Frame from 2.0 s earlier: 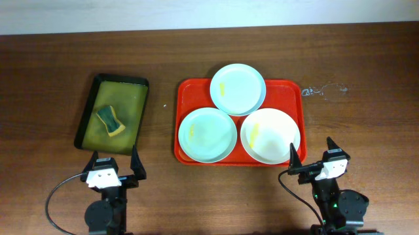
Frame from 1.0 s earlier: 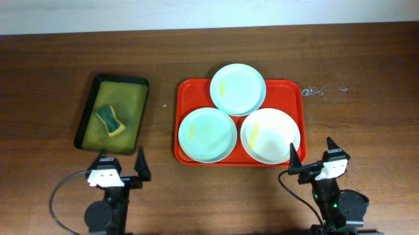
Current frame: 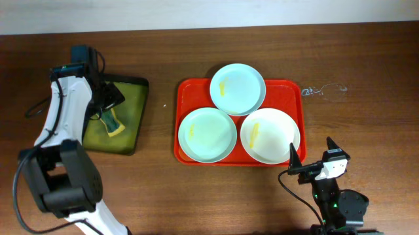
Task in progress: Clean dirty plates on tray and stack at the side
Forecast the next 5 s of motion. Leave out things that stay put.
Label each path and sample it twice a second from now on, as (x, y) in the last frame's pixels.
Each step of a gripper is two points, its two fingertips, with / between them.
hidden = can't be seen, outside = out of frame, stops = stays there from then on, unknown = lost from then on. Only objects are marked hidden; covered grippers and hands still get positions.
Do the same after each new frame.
green and yellow sponge: (111, 121) (104, 105) (98, 91) (113, 122) (192, 120) (209, 131) (211, 131) (208, 131) (206, 133) stops
robot's left gripper: (90, 118)/(119, 101) (111, 121)/(117, 117) (97, 86)/(97, 86) (110, 115)/(110, 115) (191, 115)/(191, 115) (208, 125)/(208, 125) (210, 123)/(210, 123) (209, 122)/(209, 122) (201, 132)/(201, 132) (200, 129)/(202, 128) (191, 127)/(207, 123)
robot's right gripper: (292, 144)/(326, 138) (292, 144)/(326, 138) (292, 144)/(326, 138) (292, 144)/(326, 138) (292, 144)/(326, 138) (292, 144)/(326, 138) (282, 155)/(314, 133) (255, 102)/(271, 104) (229, 120)/(238, 119) (229, 126)/(236, 125) (229, 126)/(236, 125)

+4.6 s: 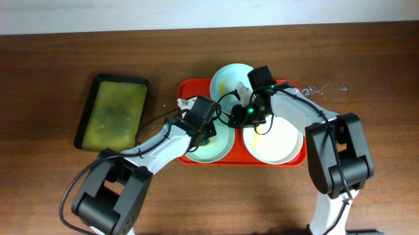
green and yellow sponge: (204, 134) (204, 134) (204, 134) (201, 134) (194, 134) (195, 135) (197, 137) (126, 142) stops
pale green plate: (206, 135) (206, 135) (206, 135) (206, 135) (205, 135) (203, 135) (201, 134) (201, 131) (209, 73) (273, 80) (329, 101)
robot's left gripper: (200, 129)/(204, 128) (195, 126)/(204, 124) (196, 127)/(207, 125) (203, 127)/(203, 127) (199, 125)/(199, 125) (188, 125)/(188, 125) (178, 136)/(178, 136) (119, 133)/(119, 133) (116, 139)/(116, 139) stops
robot's right gripper: (229, 126)/(236, 125) (228, 126)/(236, 125) (230, 130)/(232, 130) (230, 129)/(232, 129) (229, 128)/(231, 128) (227, 128)/(229, 127) (227, 128)/(229, 127) (228, 120)/(228, 120) (214, 59)/(214, 59) (342, 79)/(342, 79) (346, 67)/(362, 75)

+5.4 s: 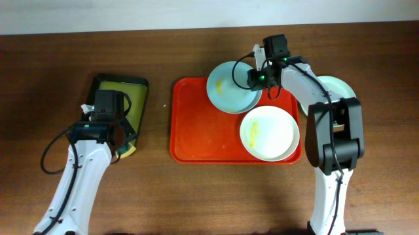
green and yellow sponge: (125, 146) (175, 128) (201, 126) (197, 119) (194, 120) (179, 125) (145, 129) (138, 134) stops
light blue plate: (234, 87) (214, 113) (204, 123) (203, 122) (203, 121) (207, 116) (223, 93) (240, 87) (303, 96) (329, 100) (329, 100)
robot's left gripper: (117, 139)/(117, 139) (153, 123)/(153, 123) (193, 120)/(193, 120) (201, 107)/(201, 107) (173, 100)/(173, 100) (174, 110)/(174, 110) (133, 123)/(133, 123) stops
robot's right gripper: (248, 82)/(260, 80) (229, 114)/(229, 114) (228, 121)/(229, 121) (228, 121)/(228, 121) (228, 121)/(228, 121) (228, 122)/(228, 122) (235, 69)/(235, 69) (284, 70)/(285, 70) (363, 96)/(363, 96) (292, 101)/(306, 103) (277, 110)/(291, 106)

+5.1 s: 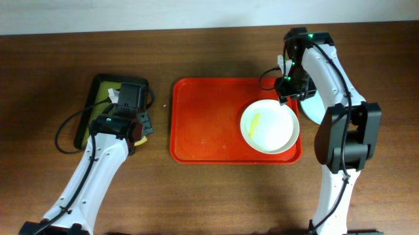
green and yellow sponge: (139, 134) (139, 133) (160, 128) (179, 125) (193, 127) (202, 125) (196, 125) (152, 121) (137, 125) (131, 126) (131, 123)
white plate: (270, 127) (246, 133) (232, 128) (225, 125) (224, 125) (214, 125) (211, 124) (217, 107) (247, 92) (287, 90) (328, 99)
robot's left gripper: (131, 126)/(131, 126) (132, 125)/(132, 125) (133, 125)/(133, 125) (184, 123)/(184, 123) (188, 122)/(188, 122) (200, 119)/(200, 119) (204, 124)/(204, 124) (156, 103)/(156, 103) (123, 120)/(123, 120) (123, 119)/(123, 119) (123, 111)/(123, 111)
robot's right gripper: (281, 104)/(297, 100) (261, 127)/(274, 125) (262, 139)/(262, 139) (239, 126)/(264, 129) (253, 127)/(254, 127) (241, 124)/(241, 124) (238, 125)/(238, 125) (243, 108)/(243, 108) (212, 64)/(212, 64) (354, 93)/(354, 93) (322, 94)/(339, 105)

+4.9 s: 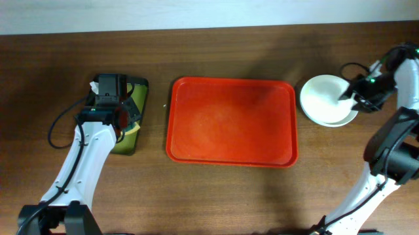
green and yellow sponge: (131, 123) hidden (119, 110) stops
robot's left gripper: (123, 116)/(123, 116) (101, 115)/(123, 101) (112, 164)/(146, 159) (114, 169)/(147, 163) (114, 169)/(147, 164) (114, 169)/(147, 164) (114, 169)/(147, 164) (114, 172)/(147, 167) (110, 143)/(144, 143) (103, 150)/(139, 148) (103, 150)/(139, 148)
robot's right gripper: (339, 99)/(351, 107) (253, 85)/(284, 83) (286, 163)/(322, 152) (284, 162)/(319, 151) (313, 175)/(355, 169) (288, 147)/(321, 140) (283, 147)/(315, 139) stops

